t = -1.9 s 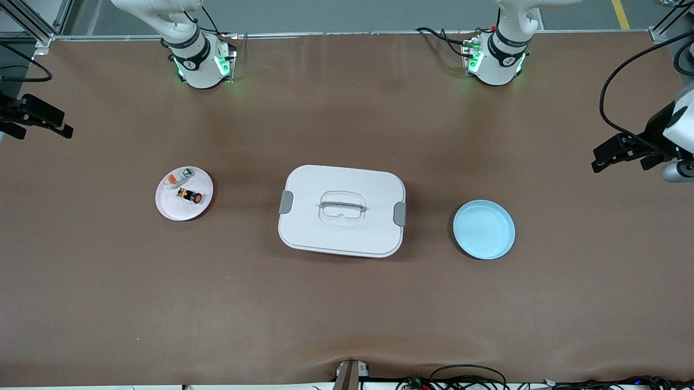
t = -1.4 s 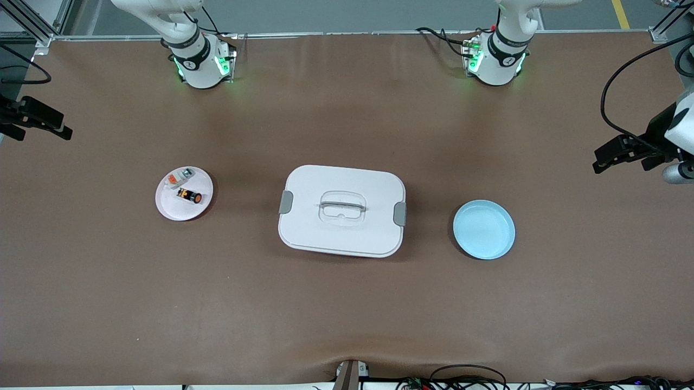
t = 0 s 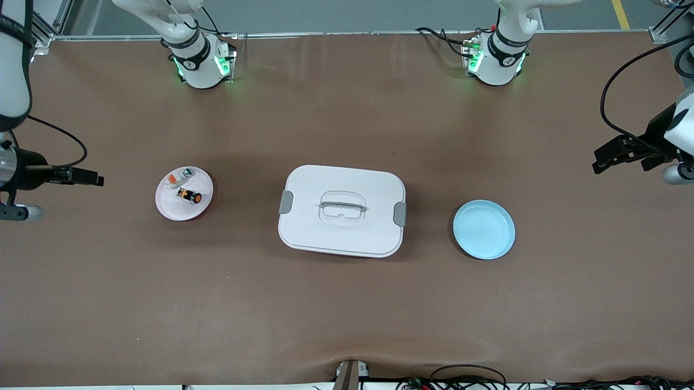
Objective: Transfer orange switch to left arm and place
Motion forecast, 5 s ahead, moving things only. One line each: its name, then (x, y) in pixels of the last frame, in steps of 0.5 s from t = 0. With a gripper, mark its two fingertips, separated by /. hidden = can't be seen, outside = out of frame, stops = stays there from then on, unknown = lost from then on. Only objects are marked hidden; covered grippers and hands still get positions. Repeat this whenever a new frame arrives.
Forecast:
robot's right gripper: (65, 179)/(100, 181) (64, 192)/(97, 198) (117, 197)/(141, 209) (139, 194)/(161, 206) (155, 191)/(177, 202) (165, 191)/(187, 202) (168, 190)/(189, 200) (174, 191)/(196, 200) (173, 191)/(195, 199) (174, 190)/(196, 199) (180, 191)/(197, 198)

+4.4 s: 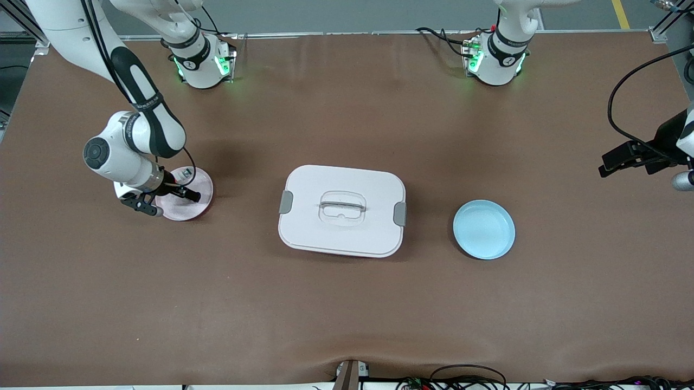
orange and black switch: (190, 196) (190, 196) (195, 193) (192, 193) (200, 189) (237, 183) (285, 181) (329, 186) (363, 189) (378, 186) (386, 187)
robot's left gripper: (603, 173)/(645, 171) (603, 173)/(646, 171) (603, 173)/(646, 171) (603, 173)/(646, 172) (602, 175)/(645, 173) (596, 174)/(640, 174) (560, 168)/(593, 171) (489, 146)/(520, 153) (444, 138)/(473, 147) (418, 148)/(446, 159) (404, 153)/(432, 165)
robot's right gripper: (174, 190)/(196, 199) (179, 191)/(196, 198) (186, 188)/(202, 195) (185, 184)/(200, 195) (191, 179)/(205, 195) (232, 173)/(243, 195) (284, 173)/(292, 199) (333, 171)/(334, 200) (368, 180)/(366, 209) (382, 176)/(378, 206) (390, 178)/(385, 208)

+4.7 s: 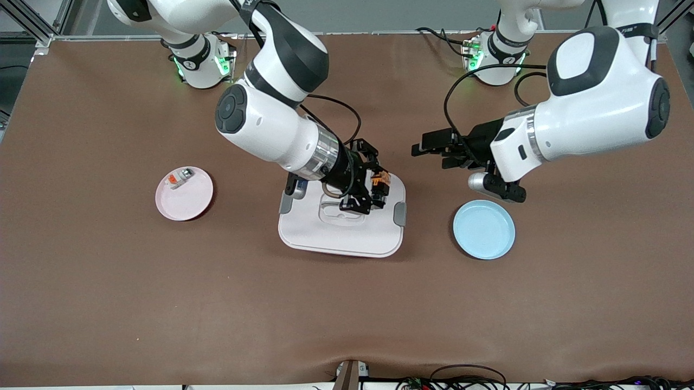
orange and black switch: (381, 186) (389, 187) (398, 185) (403, 185) (407, 184) (407, 185) (408, 186) (414, 187) (483, 157) (566, 149) (590, 163)
robot's left gripper: (414, 151)/(442, 163) (401, 159)/(429, 170) (394, 166)/(422, 178) (397, 169)/(424, 182) (398, 174)/(425, 186) (398, 176)/(410, 182) (399, 177)/(411, 183) (406, 175)/(418, 180) (474, 145)/(489, 151) (550, 143)/(567, 142) (580, 165)/(594, 156)
robot's right gripper: (384, 176)/(380, 206) (395, 178)/(388, 208) (403, 176)/(397, 205) (411, 169)/(404, 199) (416, 167)/(409, 197) (416, 169)/(409, 199) (419, 168)/(410, 202) (413, 164)/(403, 204) (372, 170)/(371, 210) (310, 166)/(327, 199) (232, 171)/(263, 193)

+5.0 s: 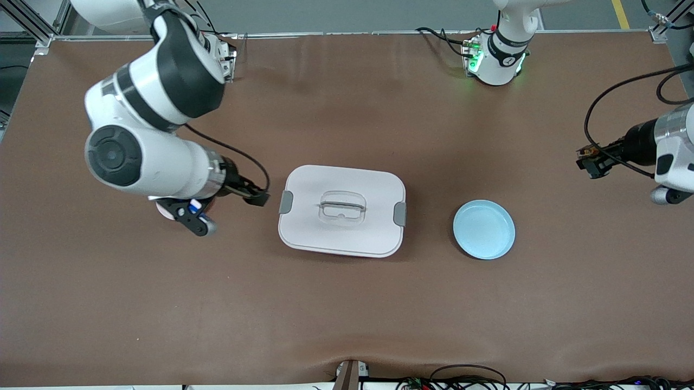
orange and black switch: (590, 163) (568, 185) (539, 196) (516, 206) (499, 215) (491, 224) stops
robot's left gripper: (580, 165)/(594, 156) (561, 191)/(568, 179) (534, 205)/(537, 192) (511, 211)/(512, 198) (497, 221)/(497, 208) (487, 230)/(487, 218) (486, 234)/(486, 222) (488, 238)/(488, 220) (491, 247)/(496, 219) (489, 240)/(513, 223) (496, 234)/(527, 232)
robot's right gripper: (232, 171)/(263, 193) (160, 180)/(198, 189) (116, 178)/(156, 182) (104, 167)/(146, 170) (67, 164)/(110, 165) (59, 152)/(104, 156) (49, 148)/(95, 154) (55, 152)/(99, 156) (49, 154)/(92, 158) stops

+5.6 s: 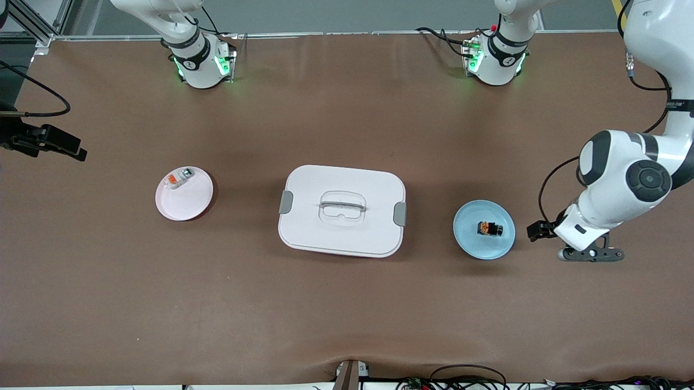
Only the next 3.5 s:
robot's left gripper: (533, 238)/(567, 239) (548, 235)/(584, 235) (557, 224)/(594, 224) (560, 211)/(599, 210) (570, 194)/(610, 192) (592, 169)/(636, 167) (593, 162)/(639, 160) (598, 156)/(643, 153)

